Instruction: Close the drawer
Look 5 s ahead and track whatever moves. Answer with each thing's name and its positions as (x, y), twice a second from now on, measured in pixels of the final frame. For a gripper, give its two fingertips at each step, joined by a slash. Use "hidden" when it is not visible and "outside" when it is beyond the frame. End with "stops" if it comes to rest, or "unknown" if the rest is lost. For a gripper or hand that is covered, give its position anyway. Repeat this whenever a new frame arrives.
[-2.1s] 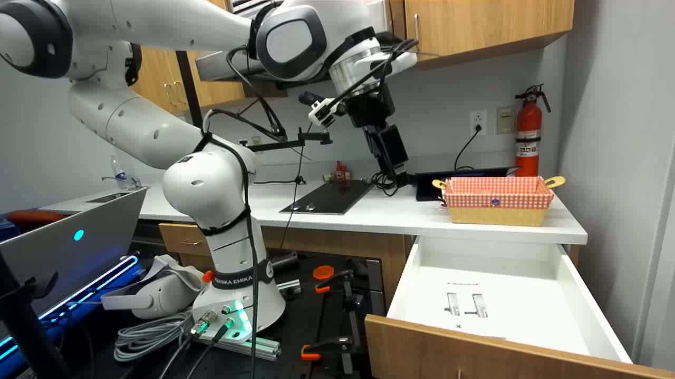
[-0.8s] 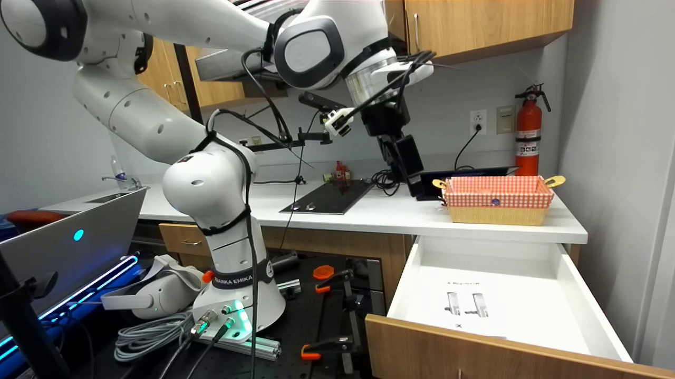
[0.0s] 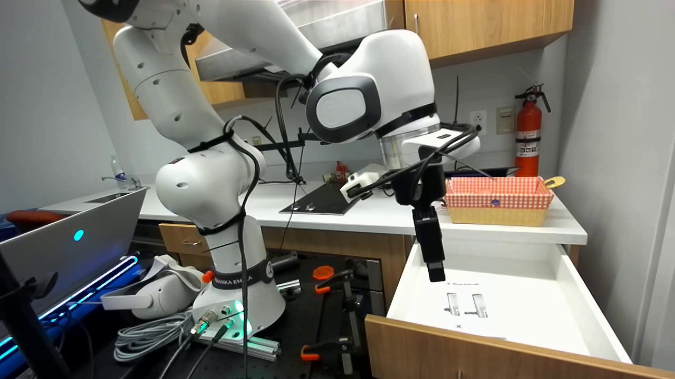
wooden drawer with white interior: (501, 319) (501, 319) (501, 319) (501, 319) (501, 316) (500, 308) (499, 296) (497, 284) stops
gripper: (439, 278)/(432, 252) (431, 350)/(435, 318) outside outside outside outside (545, 352)/(545, 352) (545, 326)/(545, 325) (556, 320)/(556, 319) (551, 294)/(551, 293) (530, 275)/(530, 275)

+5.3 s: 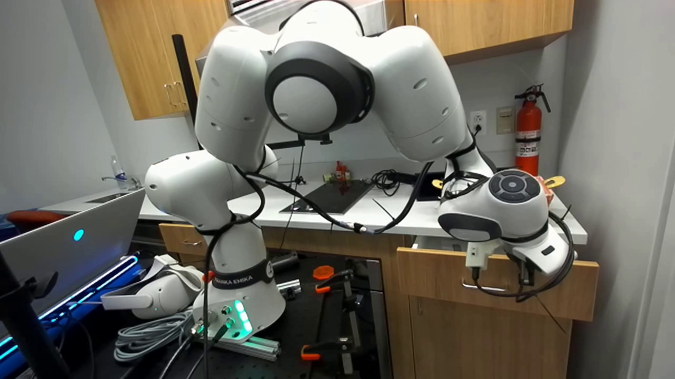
gripper: (529, 274)/(529, 274) (524, 267)/(524, 267) (513, 264)/(513, 264) (517, 284)/(517, 284) (506, 248)/(506, 248) (486, 208)/(486, 208) (475, 189)/(475, 189) (478, 181)/(478, 181) (476, 183)/(476, 183) (475, 186)/(467, 179) (478, 188)/(458, 171)

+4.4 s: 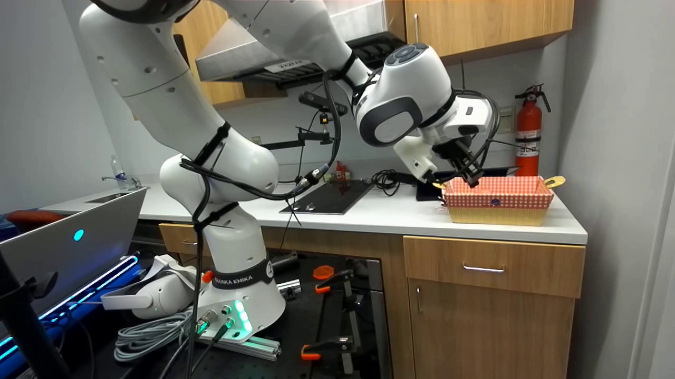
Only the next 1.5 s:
gripper: (474, 185)/(469, 180) (477, 188)/(460, 173) (475, 188)/(454, 169) (475, 189)/(454, 171)

